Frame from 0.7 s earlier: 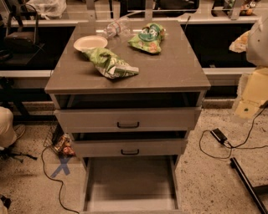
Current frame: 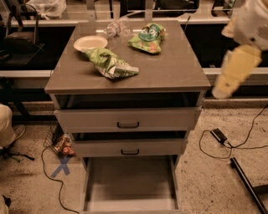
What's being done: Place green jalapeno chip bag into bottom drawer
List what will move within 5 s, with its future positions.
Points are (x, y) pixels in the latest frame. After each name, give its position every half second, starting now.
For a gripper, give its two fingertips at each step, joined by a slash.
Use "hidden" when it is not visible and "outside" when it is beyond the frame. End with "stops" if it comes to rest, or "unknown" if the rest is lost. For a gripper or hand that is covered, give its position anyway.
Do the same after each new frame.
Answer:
green jalapeno chip bag: (109, 63) (109, 63) (109, 63) (109, 63) (109, 63) (109, 63) (109, 63) (109, 63) (107, 64) (107, 67) (117, 71)
robot gripper: (218, 96)/(223, 33) (177, 59)/(193, 31) (160, 46)/(182, 31) (151, 47)/(179, 33) (131, 53)/(173, 38) (108, 61)/(152, 45) (93, 65)/(137, 50) (86, 69)/(127, 55) (96, 70)/(120, 62) (108, 71)/(118, 69) (120, 76)/(126, 72)

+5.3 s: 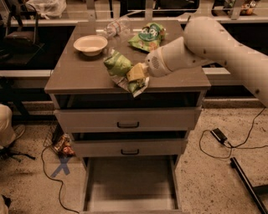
green jalapeno chip bag: (125, 73) (143, 77) (157, 78) (159, 83) (158, 108) (156, 142) (151, 160) (146, 170) (140, 180) (137, 186) (141, 191)
robot gripper: (128, 79)/(131, 74) (146, 82)/(149, 77) (160, 83)/(162, 78) (162, 89)/(164, 83) (161, 112)/(163, 107) (160, 145)/(162, 140) (155, 162)/(157, 157) (149, 172)/(151, 167) (142, 181)/(145, 177) (135, 187)/(139, 181) (133, 190)/(139, 180)

